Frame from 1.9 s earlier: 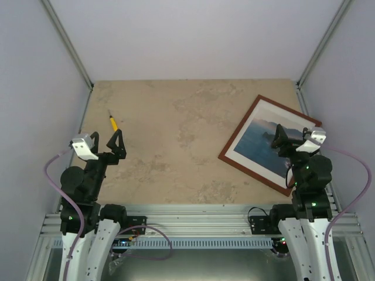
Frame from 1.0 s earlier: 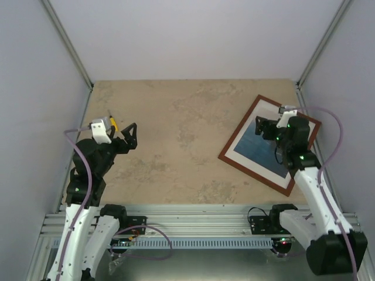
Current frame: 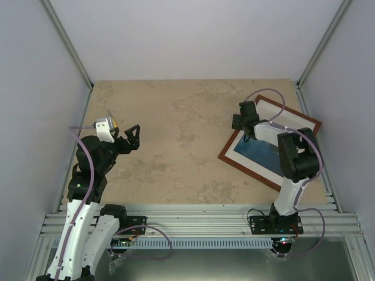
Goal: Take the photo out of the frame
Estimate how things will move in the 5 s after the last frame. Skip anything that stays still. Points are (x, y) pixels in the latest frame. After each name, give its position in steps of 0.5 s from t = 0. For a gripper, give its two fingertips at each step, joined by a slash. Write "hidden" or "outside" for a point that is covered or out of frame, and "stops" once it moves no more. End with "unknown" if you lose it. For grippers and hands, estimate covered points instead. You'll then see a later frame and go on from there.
wooden picture frame with photo: (271, 142) (271, 142) (263, 140) (236, 134) (216, 131) (215, 131) (215, 131) (215, 131) (215, 131) (215, 131) (211, 131)
robot's left gripper: (118, 128)/(139, 126) (119, 128)/(139, 126) (119, 128)/(139, 126) (120, 129)/(140, 127) (120, 129)/(140, 127) (144, 140)/(160, 135) (163, 150)/(179, 145) (170, 148)/(185, 144) (175, 146)/(189, 143) stops
robot's right gripper: (236, 119)/(250, 121) (235, 123)/(247, 124) (229, 123)/(237, 123) (200, 126)/(206, 125) (166, 131)/(173, 128) (210, 126)/(219, 124) (245, 133)/(255, 135) (242, 137)/(252, 138) (236, 137)/(245, 137) (243, 135)/(254, 136) (239, 139)/(250, 140)

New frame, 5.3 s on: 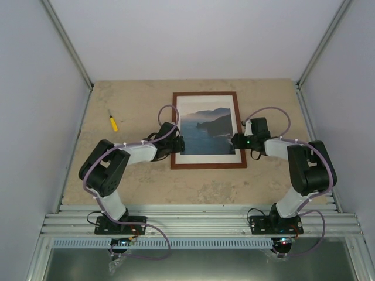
wooden picture frame with photo: (207, 131) (202, 130) (199, 130) (196, 130) (197, 133) (199, 136) (199, 137) (199, 136) (199, 134) (198, 129) (184, 121)
robot's left gripper: (171, 145)/(184, 143) (160, 152)/(171, 151) (157, 148)/(165, 147) (159, 147)/(164, 147) (159, 151)/(163, 150) (161, 152)/(165, 152) (161, 153)/(165, 153) (161, 152)/(165, 152) (158, 147)/(164, 146) (135, 133)/(145, 128) (127, 136)/(136, 129)
robot's right gripper: (232, 140)/(243, 140) (222, 142)/(233, 140) (223, 143)/(234, 142) (212, 150)/(224, 145) (192, 170)/(203, 153) (190, 180)/(194, 163) (188, 171)/(190, 159) (190, 162)/(190, 156) (189, 156)/(190, 154) (193, 148)/(194, 146) (195, 139)/(197, 137)

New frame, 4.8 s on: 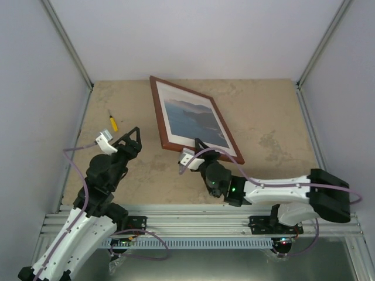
wooden picture frame with photo: (192, 122) (170, 120) (188, 115) (198, 127) (200, 134) (200, 138) (192, 140) (192, 146) stops
robot's left gripper: (128, 135)/(137, 128) (128, 138)/(137, 130) (130, 140)/(140, 132) (138, 144)/(150, 135) (147, 151)/(160, 142) (153, 154)/(166, 145) (142, 152)/(157, 143) (134, 148)/(151, 139) (135, 151)/(152, 142) (138, 151)/(155, 143) (140, 151)/(157, 143)
robot's right gripper: (194, 141)/(196, 139) (191, 139)/(194, 136) (210, 128)/(212, 127) (222, 136)/(223, 137) (226, 146)/(227, 148) (227, 147)/(227, 148) (219, 142)/(220, 144) (225, 141)/(226, 142) (225, 146)/(229, 149) (228, 139)/(236, 143) (231, 136)/(243, 139)

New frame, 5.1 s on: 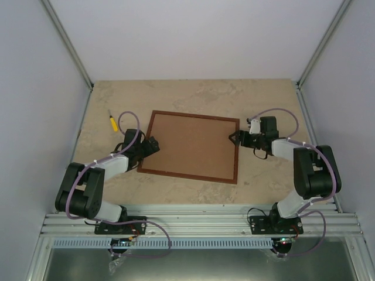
yellow screwdriver: (112, 121) (112, 121) (112, 121) (112, 121) (112, 122) (112, 122) (120, 117) (150, 113) (187, 122) (212, 134) (215, 135)
robot's left gripper: (142, 151)/(158, 143) (145, 160)/(159, 150) (130, 147)/(146, 134) (114, 127)/(132, 116) (108, 131)/(120, 123) (110, 129)/(117, 125) (115, 127)/(118, 126) (146, 116)/(149, 115) (193, 132)/(195, 131) (208, 141)/(210, 142) (212, 141)/(215, 142)
robot's right gripper: (230, 137)/(241, 139) (228, 138)/(240, 139) (226, 139)/(239, 139) (233, 133)/(249, 134) (233, 133)/(249, 133) (234, 133)/(250, 134) (234, 133)/(251, 134) (228, 121)/(243, 122) (225, 124)/(238, 122) (220, 127)/(227, 126) (216, 129)/(220, 130)

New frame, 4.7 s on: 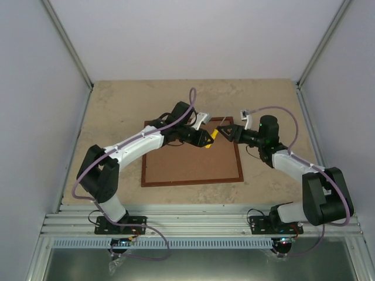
wooden picture frame with photo: (191, 152) (191, 152) (191, 152) (191, 152) (191, 152) (191, 152) (191, 152) (191, 152) (191, 152) (187, 152) (182, 153)
yellow screwdriver: (214, 134) (216, 136) (218, 137) (219, 138) (218, 139) (216, 135) (214, 131) (208, 130) (202, 130) (204, 133) (206, 135)
robot's left gripper: (211, 141)/(213, 141) (213, 143)/(215, 144) (211, 141)/(216, 144) (211, 140)/(220, 145) (213, 140)/(220, 144) (215, 141)/(217, 143) (213, 136)/(216, 137) (199, 131)/(202, 132) (197, 134)/(199, 136) (196, 140)/(198, 142) (198, 140)/(200, 143)
robot's right gripper: (219, 129)/(224, 129) (216, 130)/(218, 131) (218, 131)/(220, 132) (218, 134)/(218, 136) (216, 134)/(216, 136) (216, 133)/(216, 135) (215, 127)/(216, 129) (221, 117)/(228, 120) (233, 128)/(242, 132) (232, 136)/(239, 139) (224, 139)/(227, 140)

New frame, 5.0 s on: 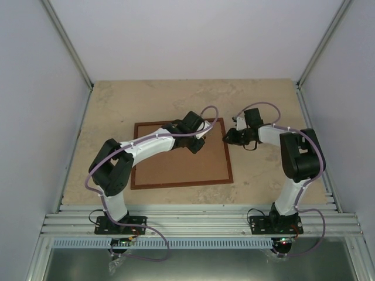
robot's right gripper: (223, 139)/(227, 140) (221, 139)/(223, 140) (220, 139)/(223, 139) (219, 139)/(223, 139) (218, 138)/(220, 138) stops

